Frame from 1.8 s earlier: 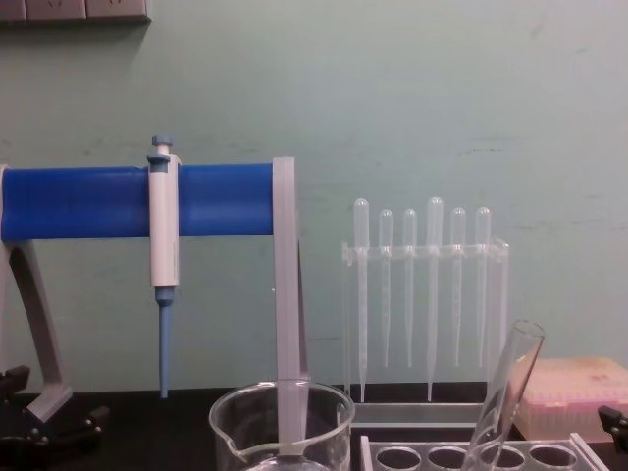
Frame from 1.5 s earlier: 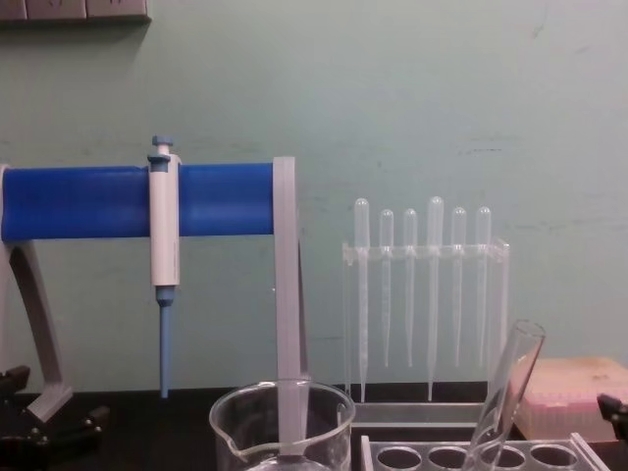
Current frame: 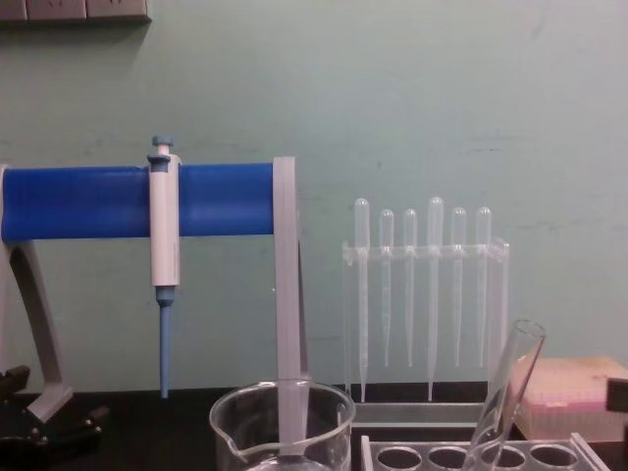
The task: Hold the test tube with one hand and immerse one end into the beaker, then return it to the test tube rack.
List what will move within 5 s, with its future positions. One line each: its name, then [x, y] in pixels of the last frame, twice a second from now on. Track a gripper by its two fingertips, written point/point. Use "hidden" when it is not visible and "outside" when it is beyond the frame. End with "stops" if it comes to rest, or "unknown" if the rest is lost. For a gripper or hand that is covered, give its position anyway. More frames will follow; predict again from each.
glass test tube: [487, 449] [487, 449] [487, 449] [487, 449] [487, 449] [486, 449] [486, 419] [488, 371] [495, 287] [493, 276] [492, 275]
robot's right gripper: outside/[613, 400] [547, 439]/[538, 381] [505, 422]/[508, 364] [497, 421]/[501, 363] [496, 407]/[498, 372] [501, 395]/[502, 380] [498, 384]/[498, 369] [500, 294]/[498, 282] [505, 210]/[502, 202] [501, 199]/[498, 192] [501, 198]/[497, 191]

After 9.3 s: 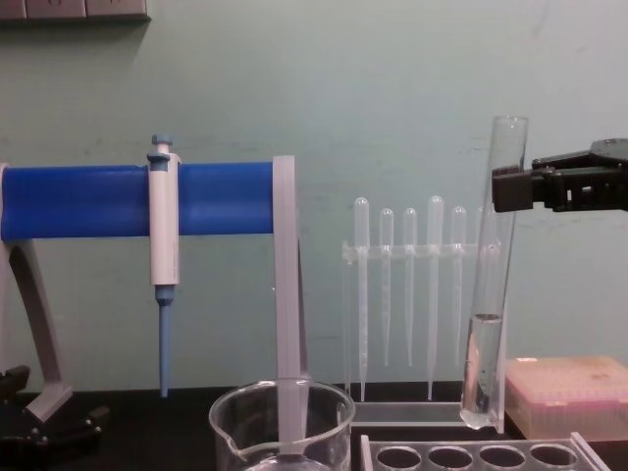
glass test tube: [493, 275] [493, 275] [453, 239] [399, 255] [336, 305] [285, 365] [291, 417] [293, 431] [295, 435] stops
robot's right gripper: [501, 198]/[498, 191] [501, 198]/[498, 191] [482, 176]/[480, 169] [363, 121]/[363, 115] [295, 188]/[296, 181] [282, 298]/[283, 286] [290, 352]/[292, 337] [293, 369]/[295, 354] stops

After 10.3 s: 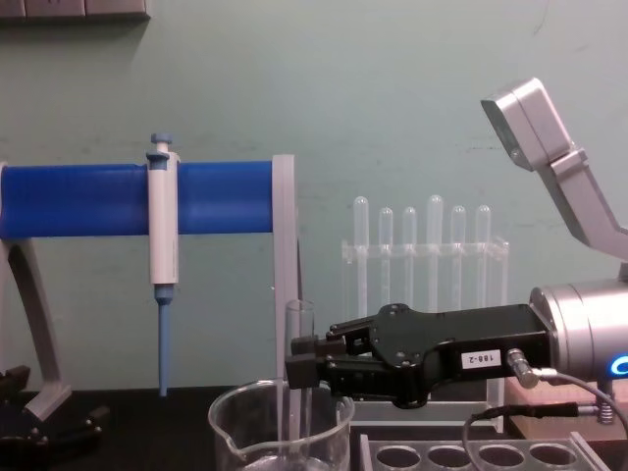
glass test tube: [294, 436] [296, 432] [297, 429] [299, 408] [319, 280] [396, 219] [471, 267] [500, 329] [493, 363] [487, 397] [482, 423]
robot's right gripper: [294, 372]/[297, 358] [294, 372]/[297, 358] [294, 372]/[297, 357] [300, 344]/[302, 330] [324, 199]/[324, 189] [404, 117]/[401, 109] [511, 203]/[506, 191] [509, 265]/[506, 251] [498, 301]/[495, 286] [496, 334]/[494, 318] [490, 364]/[488, 348]

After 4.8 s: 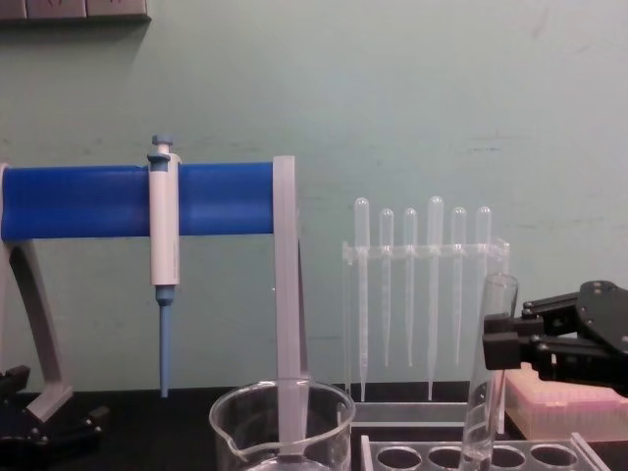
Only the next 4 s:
glass test tube: [483, 417] [480, 432] [480, 435] [483, 446] [482, 452] stops
robot's right gripper: [491, 353]/[489, 337] [488, 372]/[486, 356] [488, 376]/[486, 359] [487, 379]/[484, 354] [488, 390]/[482, 336] [542, 238]/[562, 200] [621, 303]/outside [622, 361]/outside [624, 360]/outside

